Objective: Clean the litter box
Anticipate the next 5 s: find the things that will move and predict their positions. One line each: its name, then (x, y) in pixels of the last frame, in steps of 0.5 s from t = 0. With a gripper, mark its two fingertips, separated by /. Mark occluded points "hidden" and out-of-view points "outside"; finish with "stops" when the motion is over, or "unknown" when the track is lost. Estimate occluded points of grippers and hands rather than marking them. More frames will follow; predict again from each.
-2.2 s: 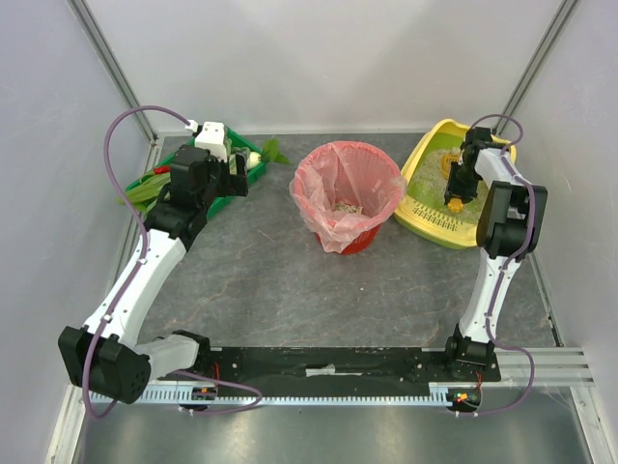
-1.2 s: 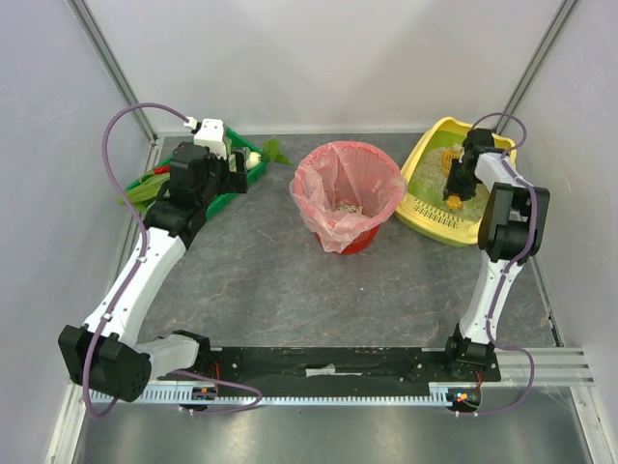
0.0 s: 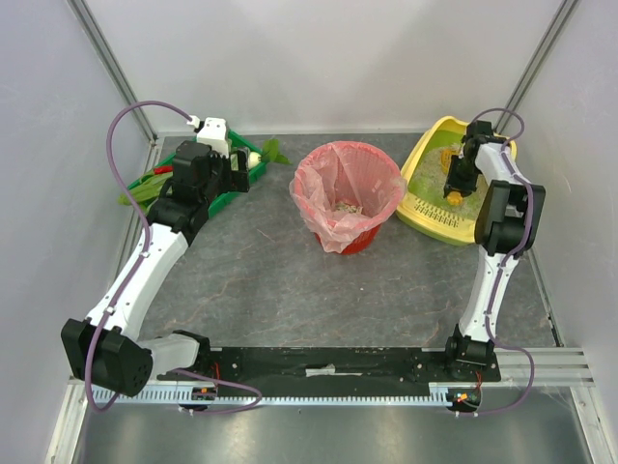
orange litter scoop: (453, 172) (453, 176) (460, 174) (466, 180) (465, 187) (460, 187) (451, 184) (456, 179) (448, 150) (399, 140) (349, 163)
robot's right gripper: (446, 196)/(454, 199) (448, 200)/(455, 202) (456, 197)/(464, 198) (455, 214)/(464, 216) (451, 214)/(459, 217) (448, 215)/(456, 217) (440, 211)/(448, 214) (444, 209)/(453, 211) (449, 192)/(458, 194) (397, 167)/(406, 168) (349, 195)/(356, 195)

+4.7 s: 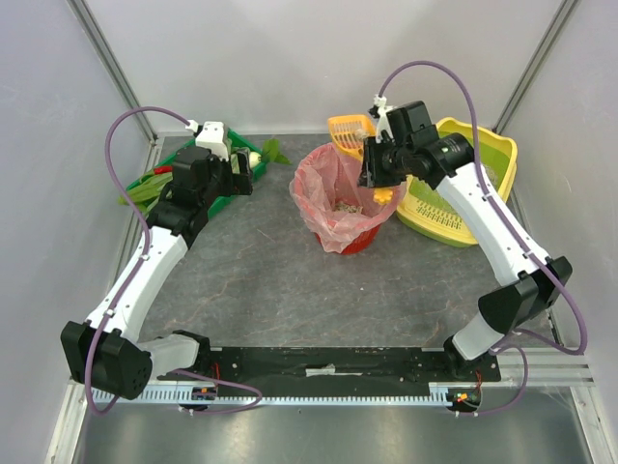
orange litter scoop: (359, 149) (339, 178) (339, 178) (345, 171) (346, 179) (349, 170) (353, 172) (349, 138) (464, 106) (482, 159) (472, 173)
robot's left gripper: (218, 170)/(251, 172) (222, 165)/(255, 167) (241, 164)/(271, 169) (244, 164)/(274, 169) (243, 164)/(273, 169) (242, 164)/(272, 169) (241, 163)/(271, 168) (239, 163)/(270, 167) (235, 161)/(266, 166) (231, 160)/(263, 165) (225, 161)/(257, 164)
robot's right gripper: (359, 183)/(368, 182) (339, 210)/(346, 211) (332, 209)/(337, 212) (335, 200)/(338, 205) (335, 206)/(336, 214) (340, 198)/(338, 205) (342, 199)/(340, 206) (335, 172)/(337, 177) (437, 139)/(442, 144) (469, 191)/(477, 195) (453, 199)/(461, 203)

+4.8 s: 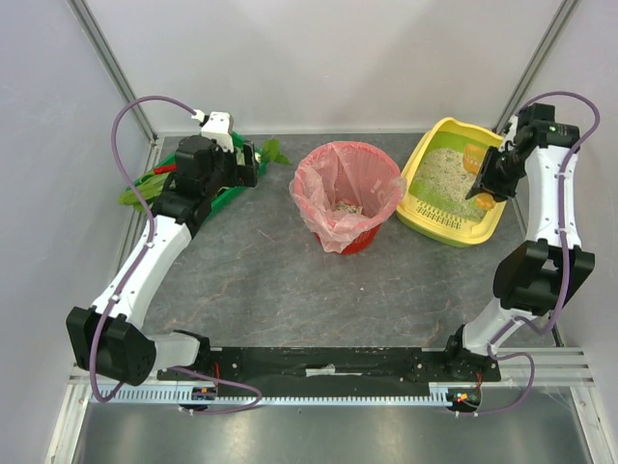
orange litter scoop: (479, 170) (460, 179) (457, 185) (453, 189) (449, 190) (453, 184) (456, 180) (460, 176) (463, 171) (464, 177) (469, 179)
yellow and green litter box: (457, 182) (457, 182) (457, 182) (457, 182) (457, 182) (460, 181) (463, 180) (466, 179) (467, 179) (470, 183) (472, 186)
robot's left gripper: (224, 160)/(257, 164) (223, 162)/(256, 164) (206, 163)/(238, 163) (201, 164)/(233, 163) (199, 164)/(231, 163) (198, 164)/(230, 162) (198, 164)/(230, 162) (197, 163)/(229, 161) (196, 160)/(228, 158) (196, 160)/(228, 158) (200, 157)/(232, 155)
robot's right gripper: (466, 197)/(475, 201) (436, 201)/(443, 206) (445, 199)/(450, 205) (438, 207)/(443, 214) (435, 207)/(440, 213) (434, 202)/(440, 208) (436, 202)/(441, 208) (439, 199)/(444, 205) (443, 192)/(448, 198) (445, 200)/(450, 205) (459, 201)/(466, 205)

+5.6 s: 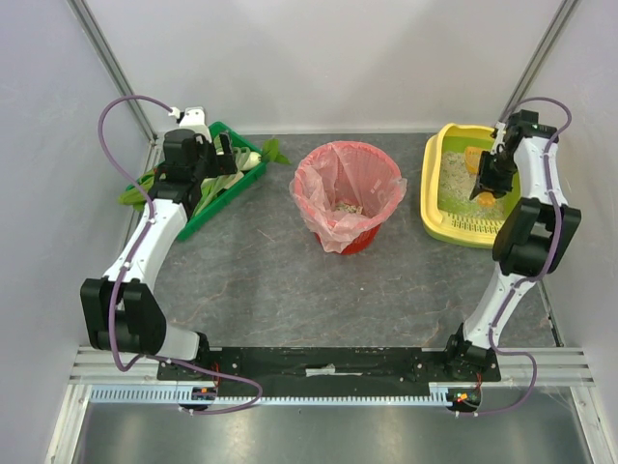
orange litter scoop: (479, 170) (475, 185) (477, 180) (476, 180) (475, 184) (474, 168) (453, 164) (444, 158) (438, 159) stops
robot's left gripper: (201, 158)/(232, 155) (204, 159)/(235, 157) (206, 160)/(237, 157) (208, 159)/(238, 156) (210, 148)/(239, 145) (265, 103)/(292, 103) (366, 115)/(389, 113) (409, 128)/(431, 125) (404, 124)/(422, 121) (414, 133)/(423, 132) (418, 138)/(418, 138)
robot's right gripper: (471, 198)/(479, 201) (468, 219)/(476, 221) (472, 213)/(481, 214) (469, 213)/(478, 214) (465, 216)/(473, 218) (464, 203)/(473, 204) (452, 199)/(460, 199) (439, 195)/(447, 194) (435, 197)/(443, 195) (435, 199)/(443, 197) (433, 203)/(441, 201)

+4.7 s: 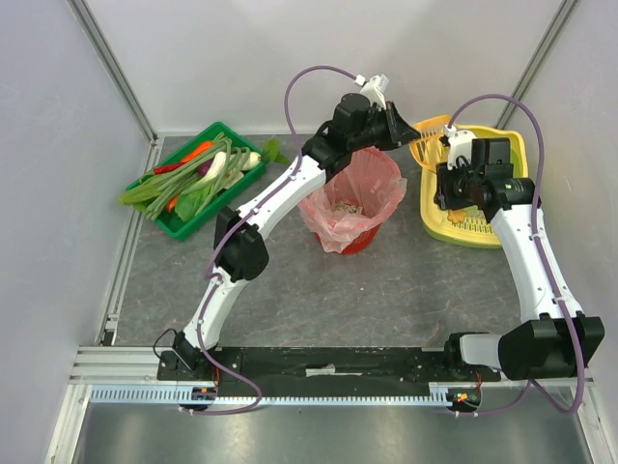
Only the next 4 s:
orange litter scoop: (436, 157) (433, 160) (428, 160) (423, 161) (426, 169) (433, 188) hidden (471, 205) (466, 190)
robot's left gripper: (418, 136)/(420, 136) (415, 142)/(415, 142) (404, 142)/(404, 142) (402, 144)/(402, 144) (402, 144)/(402, 144) (394, 135)/(416, 132) (387, 102)/(411, 103) (328, 106)/(351, 107) (331, 120)/(353, 122)
robot's right gripper: (435, 199)/(443, 197) (432, 206)/(445, 203) (430, 206)/(453, 200) (430, 207)/(451, 199) (432, 212)/(447, 206) (432, 212)/(447, 208) (468, 207)/(470, 207) (476, 210)/(478, 211) (480, 228)/(501, 232)

